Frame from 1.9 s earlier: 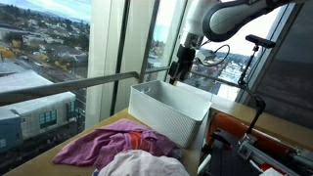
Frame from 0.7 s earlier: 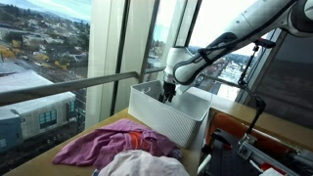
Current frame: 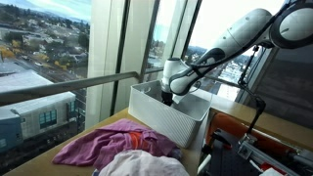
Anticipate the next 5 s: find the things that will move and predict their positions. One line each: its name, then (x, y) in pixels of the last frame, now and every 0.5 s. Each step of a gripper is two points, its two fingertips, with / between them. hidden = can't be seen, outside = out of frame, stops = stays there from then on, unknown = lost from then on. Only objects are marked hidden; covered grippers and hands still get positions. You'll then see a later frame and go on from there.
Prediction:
grey sock: hidden (166, 94) (164, 83) (150, 81) (136, 112) (109, 147) (82, 167) stops
gripper: (168, 110)/(162, 115) (164, 104)/(162, 105) (165, 80)/(164, 80) (146, 74)/(146, 74) (132, 107)/(132, 108) (145, 109)/(139, 116) (171, 80)/(163, 85) (186, 93)/(179, 99) (187, 111)/(179, 117) (182, 117)/(174, 123) (182, 125)/(173, 131)

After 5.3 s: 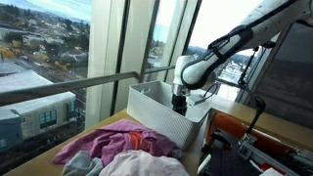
brown plush animal: hidden hidden (166, 93) (152, 76) (139, 87) (144, 131) (145, 138) (146, 137) (146, 137) (145, 138) (141, 141)
gripper: (179, 126)/(172, 130) (175, 118)/(173, 119) (172, 97)/(170, 97) (159, 72)/(158, 72) (147, 83)/(145, 85) (156, 127)/(154, 131) (159, 127)/(156, 134) (163, 90)/(157, 99) (157, 95)/(152, 106) (140, 133)/(137, 156) (136, 138)/(134, 152)

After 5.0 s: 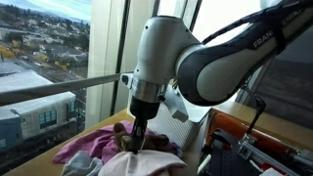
brown plush animal: (141, 141) (144, 139) (148, 127) (164, 79) (171, 87) hidden hidden hidden hidden hidden hidden
gripper: (136, 138)/(134, 152) (139, 134)/(138, 136) (142, 115)/(142, 116) (160, 68)/(160, 68) (169, 77)/(167, 78) (166, 78)/(161, 82) (158, 74)/(152, 80) (154, 94)/(150, 105) (150, 118)/(146, 135) (149, 141)/(146, 159) (145, 142)/(143, 150)

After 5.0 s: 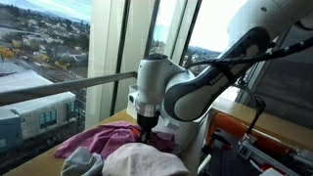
grey sock: (82, 163) (86, 159) (91, 155) (94, 151) stops
magenta garment with orange collar: (117, 142) (131, 97) (144, 52) (157, 10) (159, 6) (162, 3) (165, 2) (167, 4) (170, 17) (172, 48) (174, 78)
purple checked garment: (146, 154) (150, 118) (154, 81) (158, 46) (167, 35) (176, 25) (181, 19) (176, 25) (174, 40) (176, 67) (178, 94)
red plush radish with green leaves: hidden hidden hidden (134, 121) (146, 106) (157, 91) (165, 82) (162, 90) (161, 95) hidden hidden
gripper: (145, 142)/(143, 150) (143, 112)/(143, 112) (151, 62)/(151, 62) (168, 12)/(168, 12) outside outside outside outside (179, 22)/(179, 22) (184, 58)/(184, 58) (181, 73)/(181, 73)

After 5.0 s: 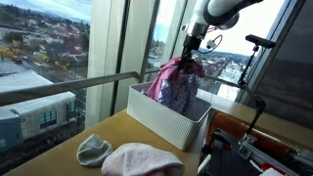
grey sock: (94, 151) (94, 151) (94, 151) (94, 151) (94, 151) (94, 151) (95, 151) (95, 148) (96, 146) (99, 140) (103, 129)
magenta garment with orange collar: (174, 78) (172, 86) (169, 99) (168, 103) (168, 103) (168, 103) hidden hidden hidden hidden (170, 100)
purple checked garment: (178, 94) (177, 102) hidden hidden hidden hidden hidden hidden hidden hidden hidden
pale pink cloth: (143, 161) (143, 161) (143, 161) (143, 161) (143, 161) (143, 161) (143, 159) (141, 149) (140, 139) (141, 123) (144, 100)
dark blue garment: hidden hidden hidden hidden hidden hidden hidden hidden hidden (125, 158) (130, 142)
cream cloth: hidden hidden hidden hidden hidden hidden hidden hidden hidden (159, 146) (160, 124)
gripper: (181, 73)/(181, 73) (175, 88)/(175, 88) (173, 81)/(171, 83) (169, 54)/(165, 58) (155, 82)/(153, 93) (158, 126)/(159, 151) (162, 164)/outside (159, 173)/outside (153, 171)/outside (159, 143)/(158, 146) (159, 121)/(159, 122)

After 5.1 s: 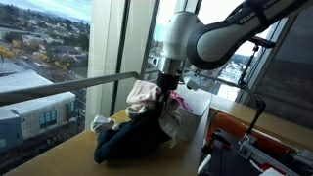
pale pink cloth: (144, 94) (152, 45) (172, 5) (172, 8) (171, 5) (173, 15) (171, 47) (177, 78) (184, 97) (188, 104) (189, 102)
dark blue garment: (131, 138) (147, 111) (167, 72) (168, 66) (167, 60) (171, 63) (172, 87) (172, 100) (175, 101) (177, 101) (172, 99)
cream cloth: (160, 119) (166, 74) (179, 31) (181, 26) (181, 21) (183, 31) (181, 64) (187, 94) (192, 107) (191, 110) (191, 107)
gripper: (159, 116)/(159, 117) (165, 69)/(164, 69) (179, 33)/(179, 33) (180, 28)/(180, 28) (180, 22)/(180, 22) (182, 24)/(181, 24) (180, 64)/(180, 64) (185, 94)/(185, 95) (192, 116)/(192, 117) (190, 116)/(188, 119) (186, 88)/(182, 95)

